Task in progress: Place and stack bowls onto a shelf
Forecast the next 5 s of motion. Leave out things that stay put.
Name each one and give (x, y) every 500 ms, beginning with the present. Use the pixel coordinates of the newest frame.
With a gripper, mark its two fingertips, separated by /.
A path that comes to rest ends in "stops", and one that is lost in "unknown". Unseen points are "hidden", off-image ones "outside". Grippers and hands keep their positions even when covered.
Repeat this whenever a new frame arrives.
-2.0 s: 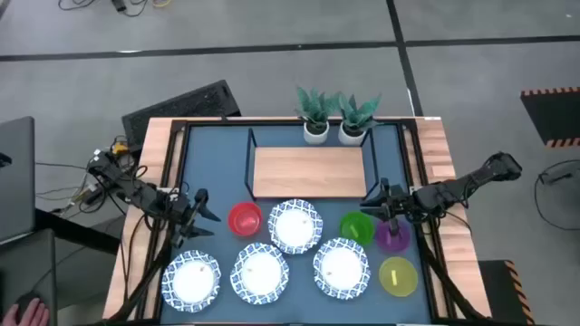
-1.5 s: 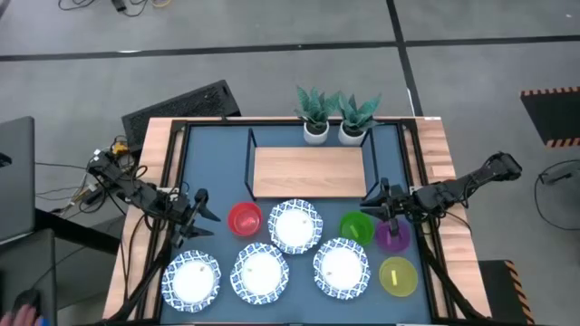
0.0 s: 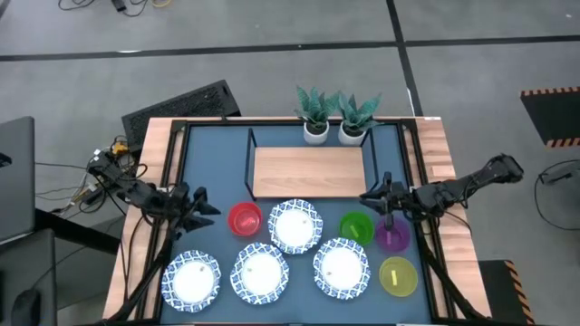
robot's left gripper: (219, 213)/(213, 221) (221, 205)/(216, 210) (221, 202)/(217, 206) (220, 198)/(215, 200) (183, 166)/(169, 166) (168, 152)/(154, 158) (182, 154)/(174, 161) (168, 144)/(158, 152) (178, 155)/(170, 163) (181, 159)/(174, 168) (182, 159)/(176, 167)
robot's right gripper: (360, 201)/(360, 196) (361, 195)/(360, 193) (381, 201)/(377, 201) (448, 161)/(440, 155) (425, 164)/(421, 155) (381, 153)/(384, 145) (332, 193)/(335, 186) (320, 169)/(323, 162) (323, 214)/(331, 205) (307, 226)/(319, 215) (309, 230)/(321, 220)

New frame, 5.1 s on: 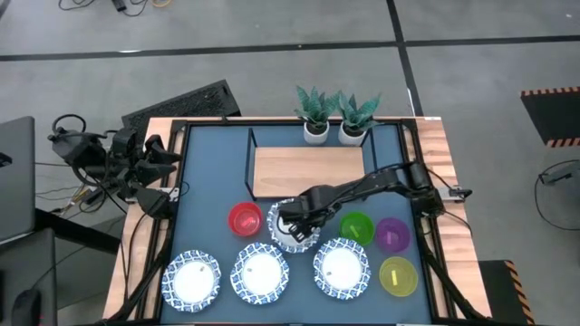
blue patterned paper bowl: (294, 225) (292, 228) (291, 226) (290, 211) (288, 195) (282, 177) (278, 169) (276, 164) stops
robot's right gripper: (309, 230)/(321, 221) (310, 229)/(321, 220) (314, 223)/(315, 223) (321, 219)/(321, 219) (309, 188)/(309, 188) (298, 163)/(298, 163) (297, 163)/(298, 163) (296, 160)/(297, 160) (295, 157)/(296, 157) (294, 156)/(298, 155) (295, 158)/(304, 154)

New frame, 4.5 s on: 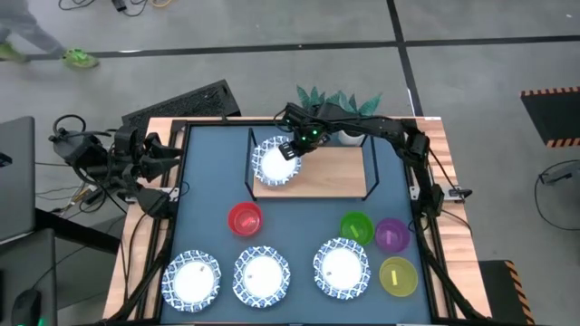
blue patterned paper bowl: (342, 268) (342, 268) (342, 268) (342, 268) (342, 268) (342, 268) (342, 268) (342, 268) (341, 268) (338, 268) (330, 265)
robot's right gripper: (294, 156)/(298, 155) (295, 158)/(304, 154) (298, 184)/(306, 176) (311, 221)/(318, 211) (325, 261)/(334, 252) (355, 293)/(368, 286) (380, 254)/(393, 251) (364, 263)/(375, 261) (360, 266)/(371, 264) (361, 266)/(364, 265) (355, 265)/(355, 265)

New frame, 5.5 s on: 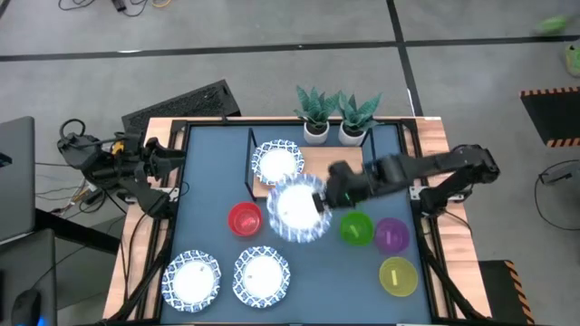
blue patterned paper bowl: (299, 208) (281, 160) (276, 156) (278, 156) (277, 157) stops
robot's right gripper: (322, 202)/(322, 202) (301, 160)/(301, 160) (295, 156)/(295, 156) (297, 156)/(298, 156) (295, 155)/(298, 156) (291, 155)/(299, 155) (292, 184)/(300, 181) (285, 241)/(292, 234) (278, 261)/(284, 253) (276, 261)/(282, 254) (282, 259)/(283, 258)

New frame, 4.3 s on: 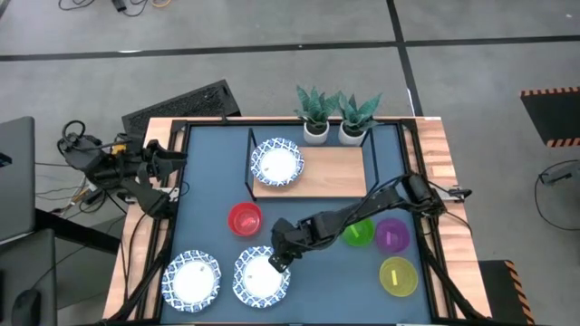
blue patterned paper bowl: (261, 276) (262, 274) (264, 272) (266, 264) (277, 218) (285, 164) (289, 144) (282, 149) (277, 152) stops
robot's right gripper: (276, 258)/(282, 250) (280, 261)/(284, 256) (283, 258)/(283, 258) (284, 243)/(284, 243) (302, 197)/(302, 197) (312, 144)/(312, 144) (315, 128)/(315, 128) (303, 140)/(303, 140) (300, 145)/(300, 145) stops

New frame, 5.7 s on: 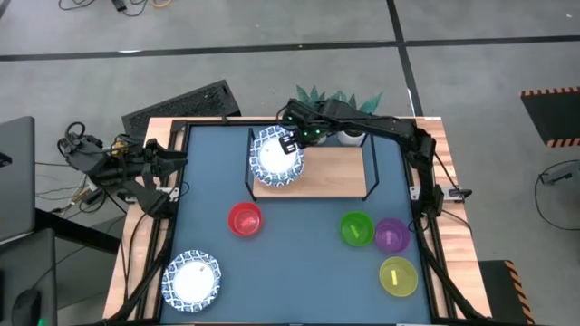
blue patterned paper bowl: (191, 281) (191, 281) (191, 281) (191, 281) (191, 281) (191, 281) (198, 282) (208, 283) (215, 284) (217, 282) (218, 280)
robot's left gripper: (188, 154)/(188, 160) (188, 154)/(188, 160) (188, 154)/(188, 160) (189, 158)/(188, 164) (201, 220)/(201, 228) (185, 247)/(188, 256) (184, 257)/(188, 266) (216, 267)/(219, 276) (237, 257)/(237, 268) (244, 238)/(243, 249) (177, 238)/(185, 248)
robot's right gripper: (297, 145)/(297, 145) (297, 151)/(297, 151) (294, 151)/(299, 150) (290, 150)/(296, 147) (295, 178)/(301, 173) (299, 197)/(304, 191) (301, 201)/(306, 194) (303, 203)/(307, 195) (307, 204)/(311, 196) (307, 210)/(311, 202) (307, 211)/(311, 203)

